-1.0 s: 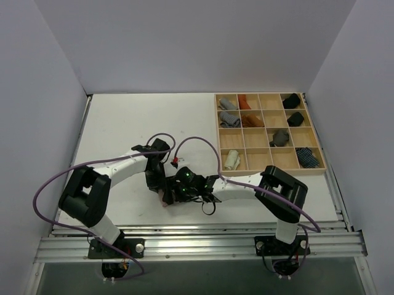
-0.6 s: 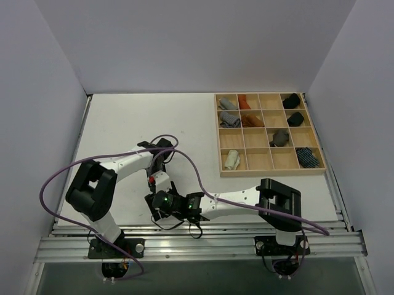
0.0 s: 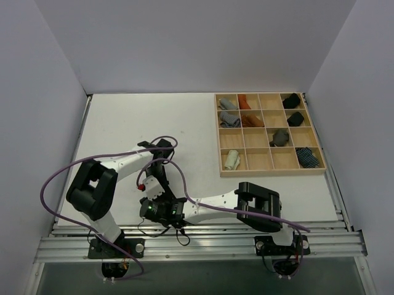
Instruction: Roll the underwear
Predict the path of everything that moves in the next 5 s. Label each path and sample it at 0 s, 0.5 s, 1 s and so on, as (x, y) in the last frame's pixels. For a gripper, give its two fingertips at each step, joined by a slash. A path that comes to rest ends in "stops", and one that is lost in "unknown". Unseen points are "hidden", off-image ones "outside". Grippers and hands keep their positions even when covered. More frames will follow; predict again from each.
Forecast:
pink rolled underwear: hidden hidden (163, 198) (163, 200) hidden hidden (169, 200) (186, 195) (226, 178) (262, 163) (256, 163)
robot's left gripper: (158, 197)/(163, 196) (158, 197)/(164, 195) (150, 192)/(159, 188) (159, 195)/(163, 193) (163, 195)/(166, 193) (165, 194)/(168, 193) (165, 194)/(168, 192) (157, 175)/(164, 171) (156, 167)/(163, 162) (160, 171)/(167, 166) (162, 172)/(169, 167)
robot's right gripper: (155, 206)/(166, 199) (165, 204)/(166, 203) (165, 204)/(167, 203) (163, 204)/(166, 204) (162, 204)/(171, 202) (167, 204)/(178, 201) (169, 203)/(173, 202) (184, 203)/(186, 202) (241, 157)/(243, 158) (263, 162)/(264, 163) (254, 163)/(256, 164)

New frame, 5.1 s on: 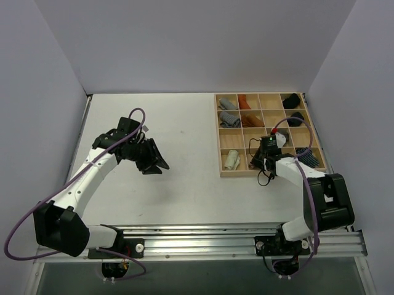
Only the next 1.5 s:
robot's left gripper: (162, 172)/(169, 167) (160, 167)/(168, 162) (149, 137)/(165, 126) (123, 129)/(138, 126)
robot's right gripper: (253, 163)/(255, 164) (252, 161)/(261, 166) (243, 128)/(264, 137) (255, 118)/(275, 124)

